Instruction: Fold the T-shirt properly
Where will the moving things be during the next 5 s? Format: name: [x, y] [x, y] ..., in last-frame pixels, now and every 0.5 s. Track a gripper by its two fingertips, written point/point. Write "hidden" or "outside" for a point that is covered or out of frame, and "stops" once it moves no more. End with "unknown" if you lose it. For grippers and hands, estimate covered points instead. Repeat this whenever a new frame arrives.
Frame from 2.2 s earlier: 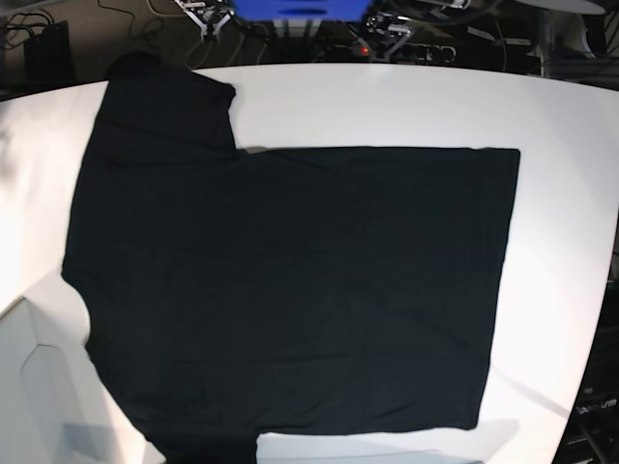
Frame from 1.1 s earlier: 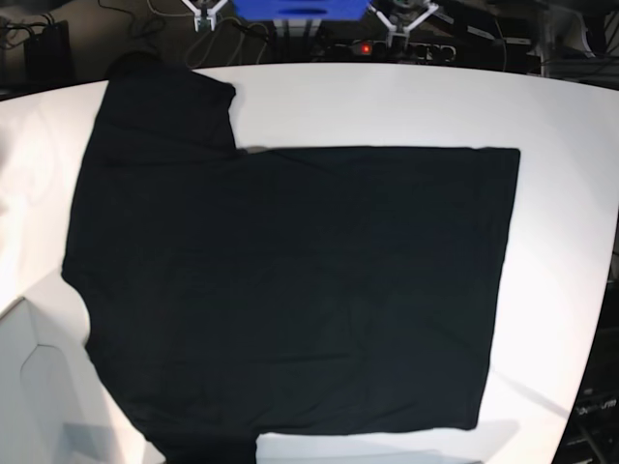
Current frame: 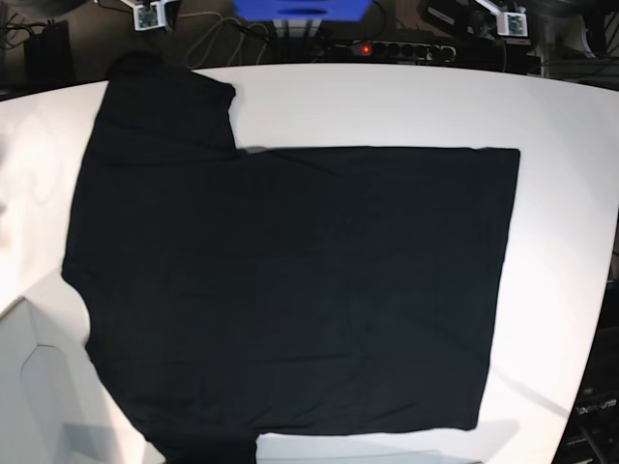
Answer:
black T-shirt: [271, 279] [271, 279] [271, 279] [271, 279] [271, 279] [271, 278] [271, 277] [271, 277] [272, 275] [275, 274] [280, 289]
robot's left gripper: [475, 30]/[475, 30] [545, 106]/[516, 110] [542, 154]/[514, 164] [528, 153]/[502, 163] [512, 155]/[501, 159] [506, 152]/[505, 153] [507, 150]/[506, 150] [507, 149]/[506, 150] [507, 149]/[506, 150] [518, 149]/[517, 150] [526, 187]/[525, 187]
robot's right gripper: [172, 28]/[170, 28] [182, 64]/[156, 68] [182, 84]/[156, 88] [182, 84]/[155, 88] [162, 89]/[135, 92] [134, 118]/[100, 119] [115, 132]/[83, 133] [126, 113]/[96, 112] [126, 115]/[123, 116] [112, 131]/[110, 132] [104, 185]/[101, 185]

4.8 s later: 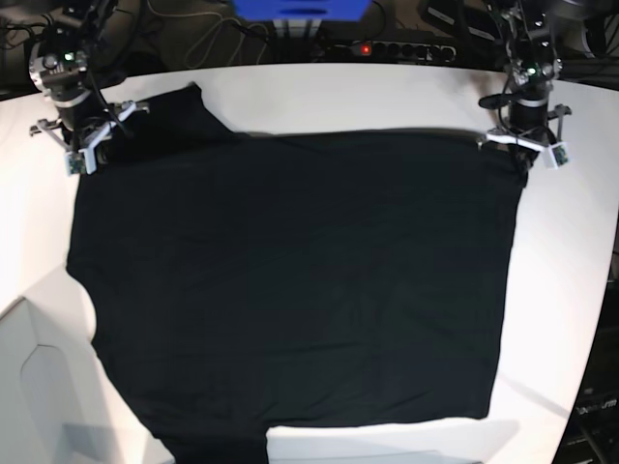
black T-shirt: [278, 276] [284, 308] [287, 317] [290, 325] [292, 332] stops
robot's left gripper: [521, 164]/[520, 164] [533, 224]/[532, 225] [529, 274]/[528, 274] [526, 282]/[525, 283] [523, 278]/[522, 279] [523, 278]/[522, 279] [538, 272]/[510, 291] [529, 236]/[502, 254] [521, 234]/[502, 248] [505, 238]/[504, 239] [506, 238]/[505, 239]
robot's right gripper: [108, 158]/[105, 159] [100, 236]/[97, 237] [114, 300]/[111, 301] [131, 330]/[129, 330] [135, 326]/[133, 326] [133, 338]/[131, 339] [150, 330]/[124, 333] [136, 305]/[109, 309] [99, 288]/[72, 290] [93, 264]/[69, 264] [93, 254]/[78, 253]

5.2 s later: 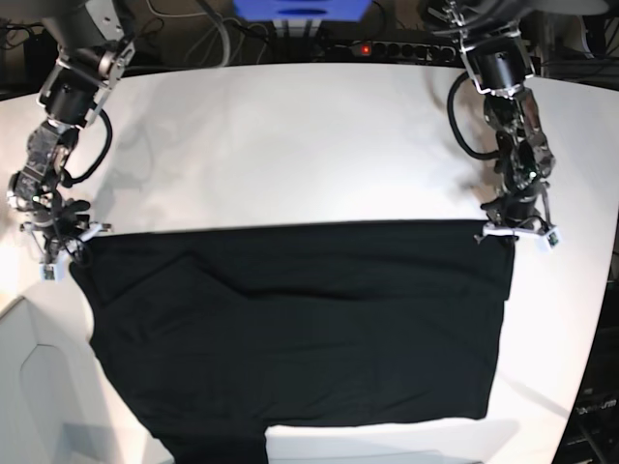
black T-shirt: [291, 333] [284, 295] [285, 265] [284, 262] [283, 263] [283, 245] [281, 227] [280, 213] [280, 208] stops
robot's left gripper: [507, 238]/[506, 239] [511, 204]/[510, 205] [543, 179]/[541, 180] [549, 190]/[548, 191] [554, 175]/[553, 176] [541, 150]/[540, 151] [530, 122]/[529, 123] [524, 106]/[523, 108] [535, 92]/[518, 109] [562, 155]/[543, 174] [552, 254]/[532, 272]
robot's right gripper: [87, 253]/[83, 253] [69, 221]/[65, 222] [70, 178]/[66, 179] [44, 221]/[40, 222] [35, 204]/[31, 205] [37, 169]/[33, 170] [46, 151]/[42, 152] [53, 127]/[49, 128] [63, 124]/[40, 129] [56, 196]/[33, 200] [124, 317]/[102, 321]

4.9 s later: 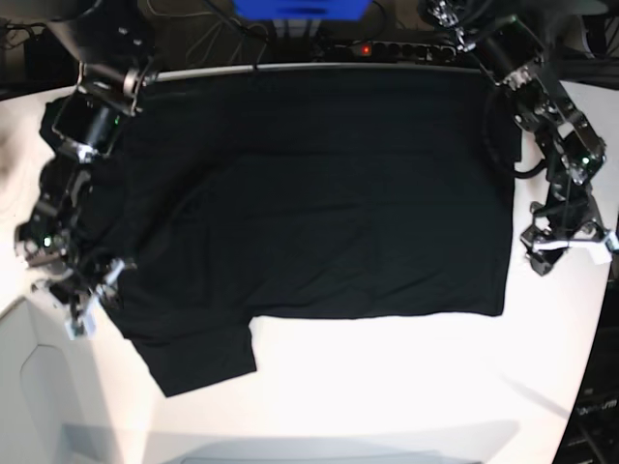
black T-shirt: [280, 208] [280, 208] [280, 208] [280, 208] [280, 208] [280, 208] [279, 208] [279, 203] [280, 198] [280, 178] [275, 161]
robot's left gripper: [561, 251]/[542, 270] [524, 291]/[499, 306] [515, 297]/[490, 314] [508, 297]/[481, 310] [501, 298]/[493, 302] [497, 296]/[496, 297] [497, 296]/[496, 297] [489, 287]/[487, 287] [510, 286]/[509, 286] [533, 249]/[531, 250] [536, 200]/[535, 200]
robot's right gripper: [115, 295]/[93, 300] [130, 338]/[107, 336] [135, 321]/[112, 320] [134, 315]/[111, 313] [132, 321]/[109, 320] [122, 316]/[100, 313] [112, 312]/[110, 312] [100, 322]/[98, 322] [99, 310]/[97, 310] [83, 265]/[80, 265] [83, 230]/[80, 231]

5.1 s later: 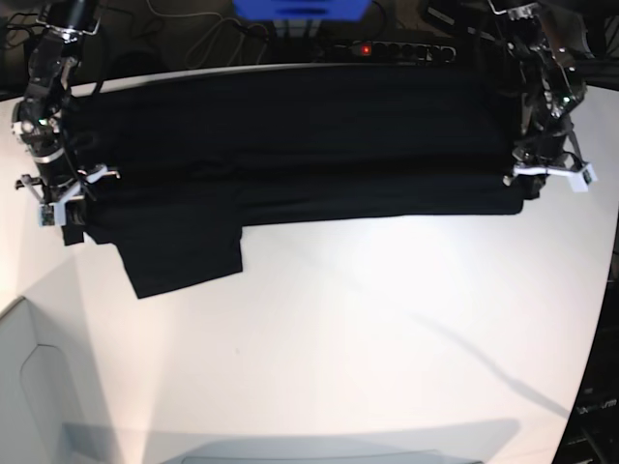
black T-shirt: [274, 158] [274, 158] [274, 158] [274, 158] [274, 158] [274, 158] [274, 158] [273, 157] [276, 154] [281, 151] [282, 148]
robot's left gripper: [532, 192]/[531, 193] [534, 169]/[516, 185] [537, 181]/[518, 198] [528, 190]/[515, 199] [525, 196]/[524, 196] [528, 199]/[527, 200] [528, 199]/[527, 199] [528, 199]/[527, 200] [528, 197]/[527, 198] [539, 195]/[538, 196] [537, 189]/[535, 190]
robot's right gripper: [86, 223]/[83, 224] [98, 225]/[74, 228] [108, 227]/[83, 230] [107, 227]/[82, 230] [105, 252]/[79, 254] [137, 263]/[110, 266] [137, 257]/[111, 260] [130, 253]/[128, 253] [125, 246]/[122, 247] [105, 201]/[103, 202] [93, 173]/[91, 174]

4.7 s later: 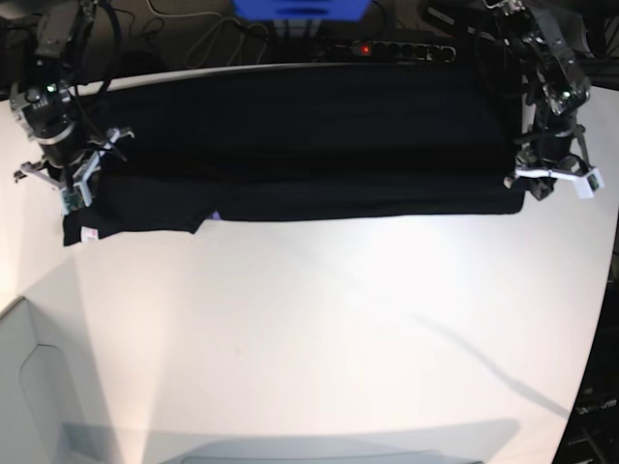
black T-shirt: [282, 149] [282, 148] [282, 147] [282, 145] [282, 145] [282, 145] [283, 145] [284, 146] [280, 148] [260, 151] [240, 154]
robot's left gripper: [542, 196]/[540, 197] [536, 188]/[535, 189] [529, 165]/[528, 165] [532, 148]/[531, 149] [535, 143]/[527, 149] [542, 135]/[517, 152] [527, 129]/[502, 146] [515, 140]/[511, 143] [517, 155]/[515, 156] [426, 172]/[424, 173] [328, 183]/[325, 183]
robot's right gripper: [95, 194]/[93, 195] [94, 160]/[92, 161] [86, 156]/[84, 157] [88, 154]/[86, 155] [79, 149]/[55, 157] [118, 155]/[95, 162] [127, 149]/[104, 156] [125, 161]/[103, 168] stops

